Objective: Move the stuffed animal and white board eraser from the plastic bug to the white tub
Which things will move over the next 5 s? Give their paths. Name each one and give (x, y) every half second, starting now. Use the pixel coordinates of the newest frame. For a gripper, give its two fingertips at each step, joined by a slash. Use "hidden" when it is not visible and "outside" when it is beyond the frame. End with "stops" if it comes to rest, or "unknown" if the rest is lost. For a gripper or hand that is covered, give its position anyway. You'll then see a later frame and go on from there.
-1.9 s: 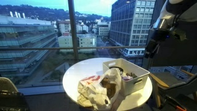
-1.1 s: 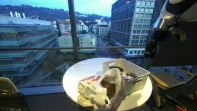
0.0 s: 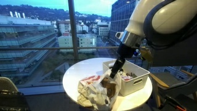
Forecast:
brown stuffed animal: (109, 87) (109, 87) (109, 87) (109, 87) (109, 88) (109, 89) hidden hidden (110, 91) (111, 87) (113, 78)
gripper: (116, 70)/(112, 77) (108, 79)/(105, 89) (109, 79)/(105, 88) (105, 77)/(99, 84) (108, 82)/(102, 88) (111, 84)/(104, 90) (106, 82)/(99, 88) (106, 83)/(102, 87) (106, 86)/(105, 87) (109, 82)/(108, 83) (112, 75)/(111, 76)

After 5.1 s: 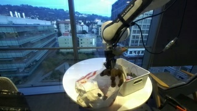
brown stuffed animal: (113, 75) (114, 72) (115, 68) (112, 61) (116, 55) (121, 57) (123, 65) (123, 68) (123, 71) stops
gripper: (112, 73)/(111, 73) (113, 69)/(112, 69) (112, 66)/(112, 66) (108, 59)/(108, 58) (115, 51)/(114, 51) (121, 54)/(120, 54) (122, 59)/(119, 60) (125, 54)/(118, 57) (116, 53)/(108, 57) (114, 52)/(106, 55) (117, 57)/(108, 59)

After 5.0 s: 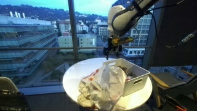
gripper: (117, 57)/(108, 59) (124, 67)/(115, 69) (120, 75)/(110, 76) (117, 82)/(107, 83) (114, 88)/(105, 90) (113, 94)/(104, 97) (110, 96)/(103, 102) (108, 97)/(100, 103) (108, 99)/(101, 105) (107, 97)/(102, 100) (111, 87)/(107, 90)

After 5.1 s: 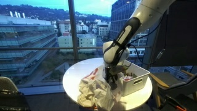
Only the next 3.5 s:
black whiteboard eraser: (113, 85) (116, 72) (119, 62) (124, 64) (126, 75) (127, 75) stops
gripper: (113, 86)/(108, 89) (123, 80)/(118, 81) (124, 62)/(118, 61) (127, 66)/(121, 65) (128, 73)/(122, 73) (134, 72)/(125, 72) (136, 67)/(126, 67) (141, 62)/(129, 63)

